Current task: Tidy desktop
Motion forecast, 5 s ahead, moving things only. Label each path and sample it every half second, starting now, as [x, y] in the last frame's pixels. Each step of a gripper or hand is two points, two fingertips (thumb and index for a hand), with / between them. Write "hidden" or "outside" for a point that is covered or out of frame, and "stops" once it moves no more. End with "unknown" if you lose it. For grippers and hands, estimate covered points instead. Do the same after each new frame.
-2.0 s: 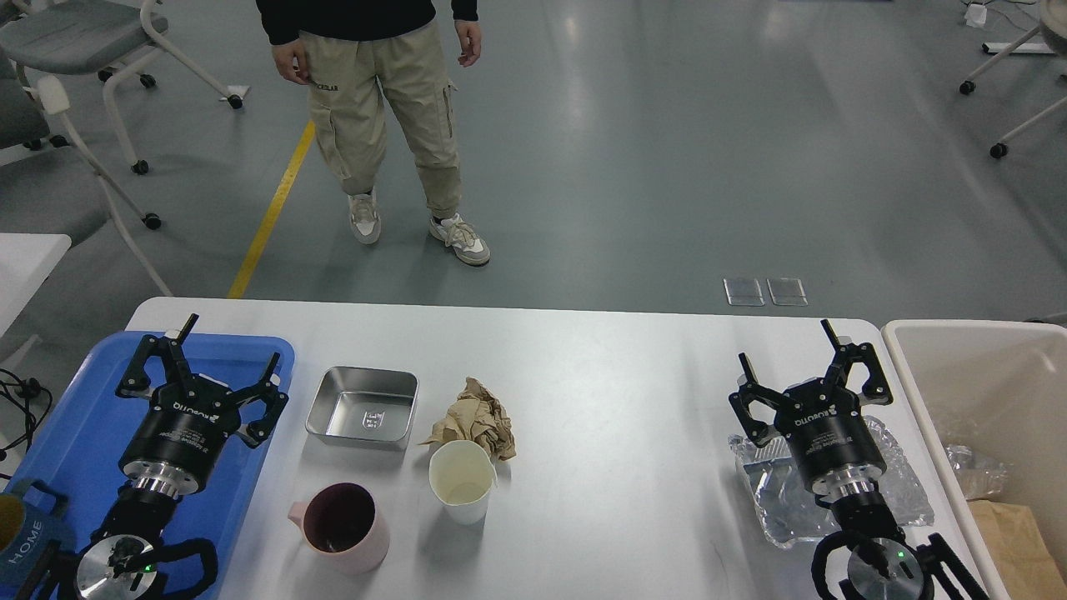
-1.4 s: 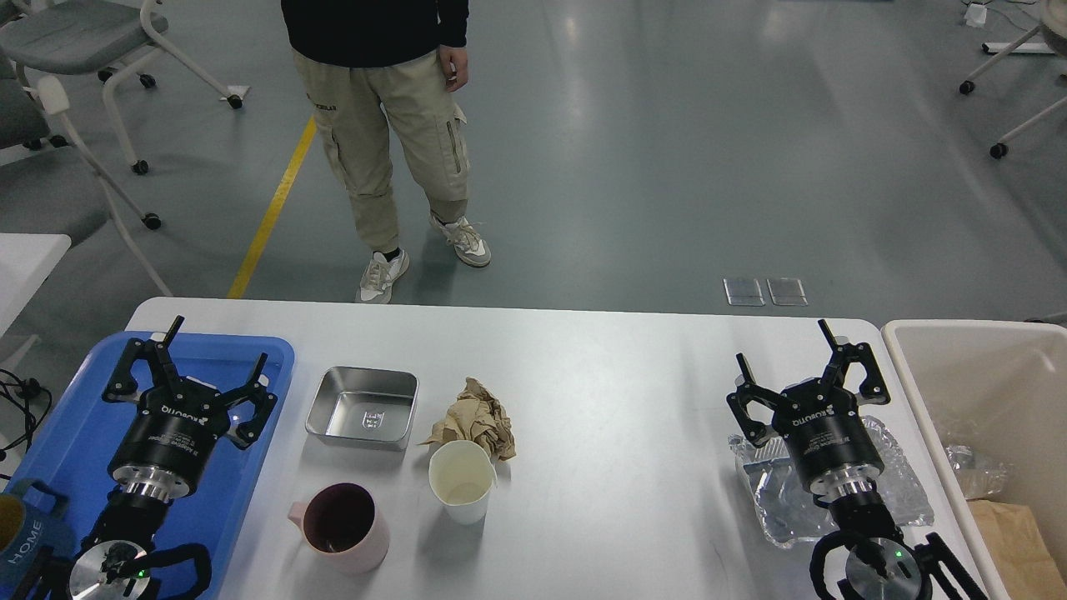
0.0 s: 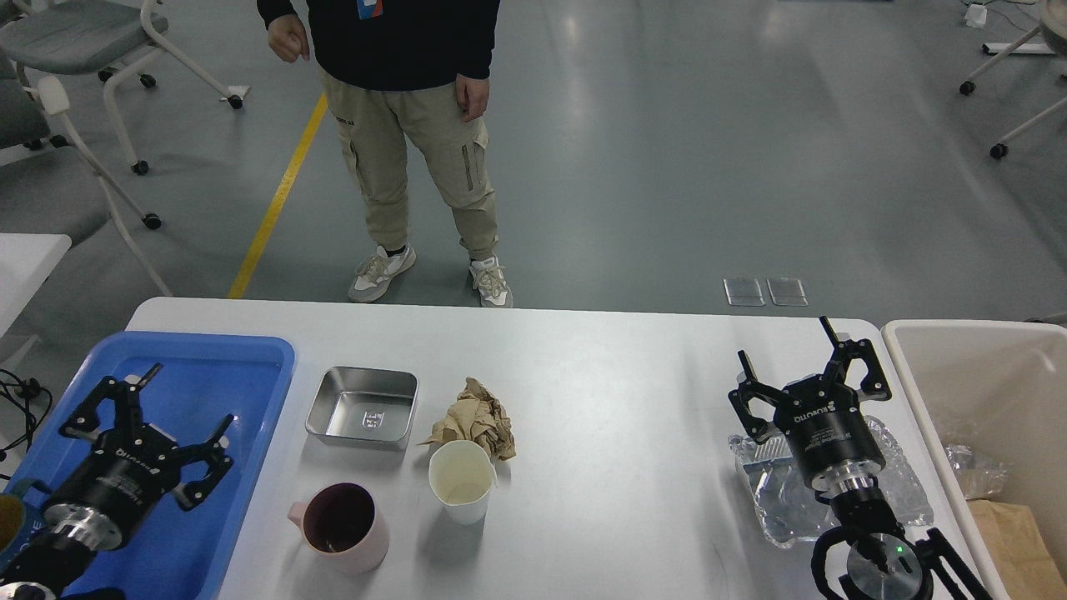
hand on the left: [307, 57]/[292, 62] [307, 31]/[296, 36] [307, 10]/[300, 15] [308, 10]/[302, 15] [310, 10]/[303, 15] [308, 12]/[302, 17] [308, 12]/[302, 17] [285, 12]/[267, 20] outside outside outside
hand on the right: [460, 110]/[467, 120] [438, 51]/[434, 63] [420, 5]/[407, 18] [420, 5]/[407, 18] [422, 5]/[410, 18] [420, 5]/[408, 18] [420, 5]/[408, 18] [390, 3]/[385, 27] [268, 35]/[209, 63] [144, 58]/[84, 99] [56, 58]/[2, 87]
robot's left gripper: [165, 368]/[229, 415] [62, 475]/[101, 544] outside outside outside outside outside outside outside outside outside
robot's right gripper: [818, 312]/[745, 343] [813, 311]/[740, 343] [791, 312]/[722, 346] [778, 332]/[710, 367] [779, 337]/[712, 372] [778, 348]/[713, 384] [776, 348]/[711, 385] [751, 357]/[689, 397] [751, 362]/[690, 403] stops

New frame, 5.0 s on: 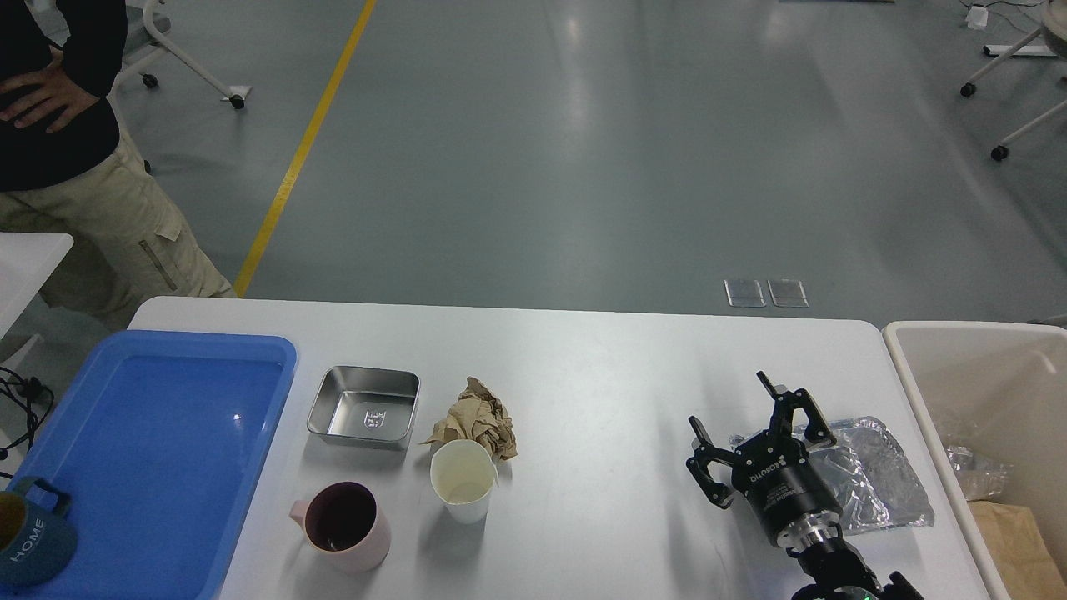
hand on the right: [53, 58]/[0, 87] [48, 57]/[0, 86] [49, 57]/[0, 84] [73, 64]/[11, 95] [47, 91]/[7, 119] [22, 117]/[3, 142] [15, 103]/[0, 132] [64, 33]/[47, 50] [220, 155]/[234, 167] [181, 171]/[196, 184] [178, 168]/[189, 183]
robot's left gripper: outside outside outside outside outside outside outside [20, 372]/[20, 446] [53, 351]/[61, 422] [146, 337]/[128, 398] [183, 374]/[146, 417]
robot's right gripper: [755, 367]/[695, 408] [753, 358]/[692, 399] [734, 365]/[675, 407] [741, 368]/[681, 410] [742, 368]/[683, 410] [736, 365]/[676, 407] stops

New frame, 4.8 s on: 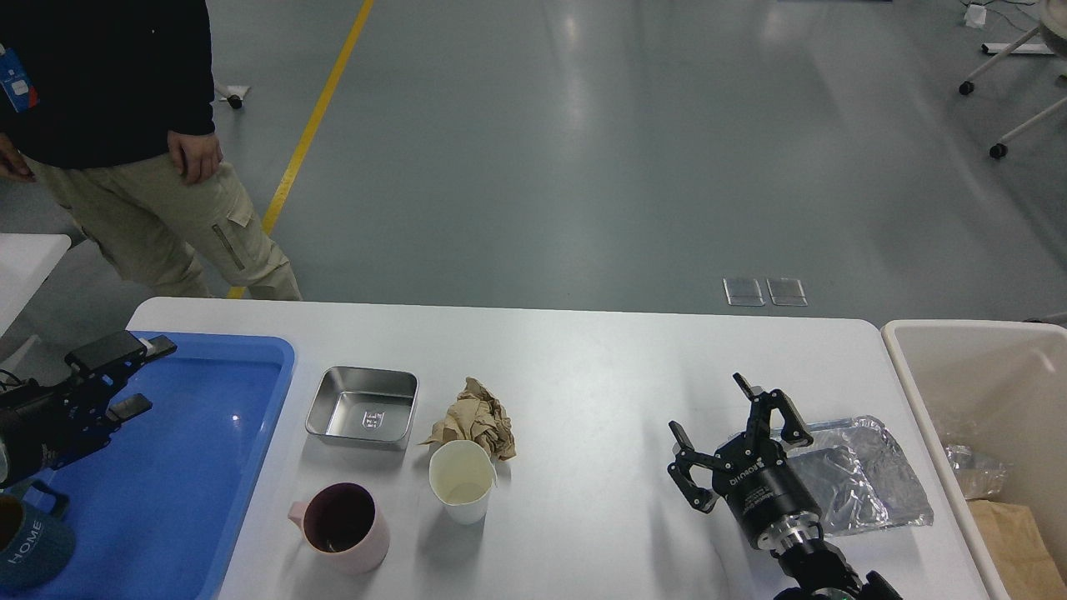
pink mug: [342, 527] [342, 527] [342, 527] [342, 527] [342, 527] [342, 527] [342, 527] [342, 527] [343, 532] [345, 536] [327, 499]
robot's left gripper: [171, 339]/[149, 393] [224, 423]/[169, 440] [302, 440]/[253, 431] [367, 446]/[337, 428] [358, 457]/[327, 433] [377, 488]/[346, 459] [349, 500]/[317, 471] [329, 498]/[309, 480] [343, 506]/[335, 497] [337, 511]/[337, 510] [323, 492]/[321, 490]

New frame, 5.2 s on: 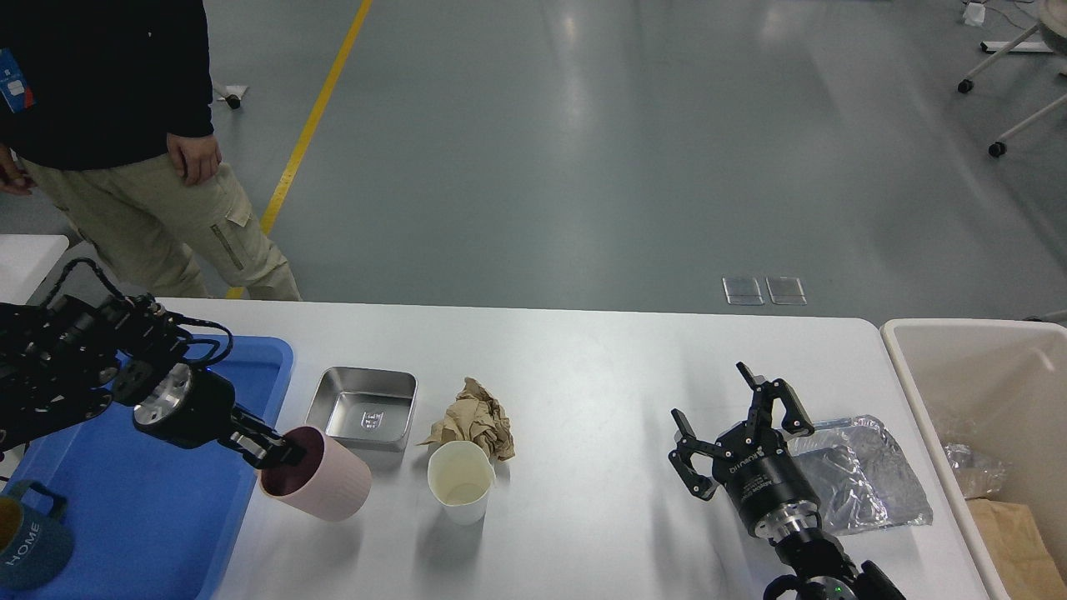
pink mug: [315, 473] [246, 467] [152, 491] [73, 521] [112, 504] [112, 482] [102, 490] stops
hand on the right: [177, 170]/[187, 185] [177, 170]/[187, 185] outside outside outside outside outside outside outside [233, 137]/[245, 138] [191, 156]/[208, 174]
robot's left gripper: [305, 455]/[303, 453] [220, 449]/[216, 447] [109, 409]/[104, 408] [54, 496]/[47, 493] [82, 496]/[75, 493] [117, 489]/[93, 476] [172, 402]/[126, 401] [165, 291]/[123, 320] [229, 350]/[184, 374] [307, 372]/[257, 378] [354, 381]/[305, 380]

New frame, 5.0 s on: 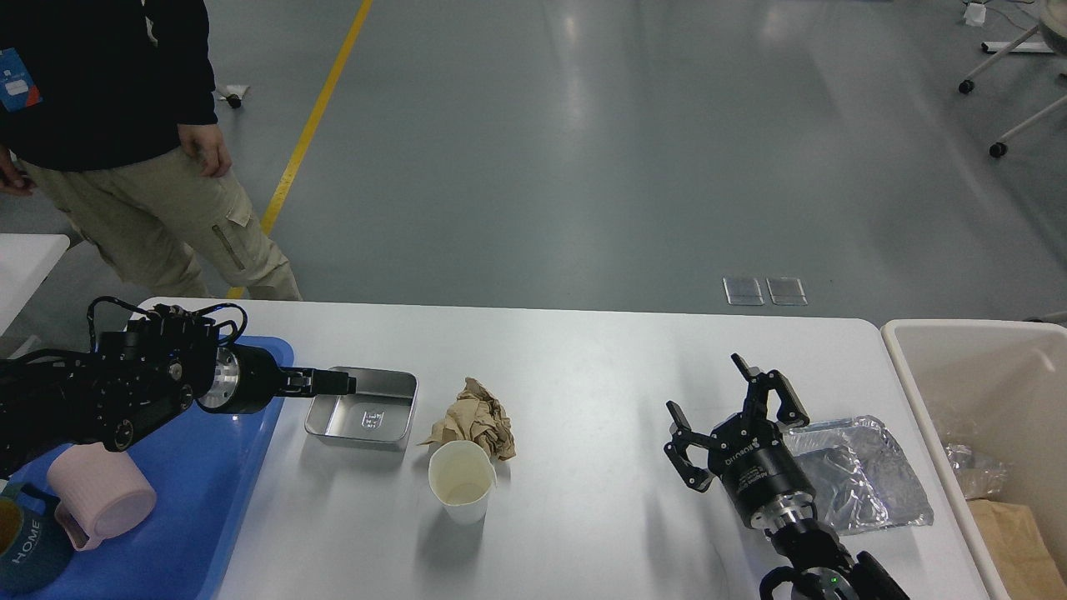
rectangular steel tray: [362, 407] [362, 407] [363, 407] [365, 407] [364, 431] [377, 418] [335, 389] [249, 360] [188, 364] [173, 369] [163, 375]
hand on the left: [30, 183]/[25, 195] [32, 183]/[28, 195] [29, 182]/[24, 194] [25, 176]/[18, 189] [29, 179]/[15, 197] [29, 181]/[17, 198] [29, 182]/[23, 195] [30, 182]/[24, 194] [45, 184]/[42, 197] [84, 186]/[87, 204] [103, 189]/[112, 209]
hand on the right: [190, 157]/[207, 175] [210, 153]/[228, 170] [204, 153]/[223, 170] [205, 155]/[222, 170] [198, 161]/[212, 167] [191, 163]/[217, 177] [180, 165]/[215, 181] [189, 165]/[217, 183] [188, 169]/[213, 183] [204, 161]/[224, 177] [217, 156]/[233, 174]
robot's left gripper: [353, 381]/[304, 380] [338, 388]/[288, 384] [334, 411]/[299, 407] [330, 414]/[319, 412] [325, 427]/[322, 426] [340, 409]/[336, 408] [324, 386]/[320, 386] [199, 355]/[195, 356] [105, 378]/[101, 379] [50, 389]/[45, 390] [126, 381]/[121, 382]

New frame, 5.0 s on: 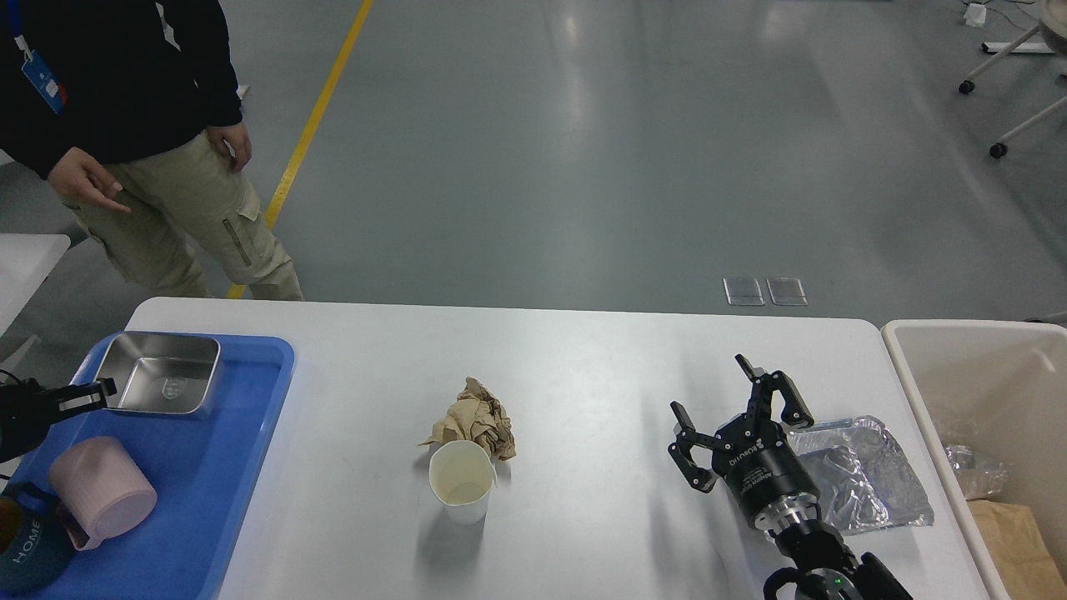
rectangular steel tray: [158, 373] [182, 396] [183, 413] [183, 413] [183, 413] [183, 413] [183, 413] hidden [183, 413] stops
hand on the left: [120, 188]/[130, 210] [40, 184]/[41, 199] [35, 177]/[30, 193] outside outside [40, 185]/[38, 197] [40, 190]/[37, 201] outside outside outside outside
hand on the right: [218, 153]/[235, 172] [198, 166]/[213, 184] [186, 166]/[202, 187] [196, 165]/[210, 182] [199, 168]/[212, 184] [201, 171]/[213, 186] [197, 173]/[209, 188] [194, 171]/[207, 186] [190, 158]/[204, 174] [180, 149]/[195, 166] [178, 145]/[193, 162]
robot's left gripper: [121, 381]/[115, 382] [132, 396]/[121, 397] [185, 401]/[140, 409] [234, 302]/[205, 334] [150, 215]/[158, 264] [131, 167]/[174, 217] [193, 206]/[237, 251] [347, 211]/[364, 261] [319, 184]/[338, 242] [261, 232]/[289, 285] [262, 289]/[285, 338]

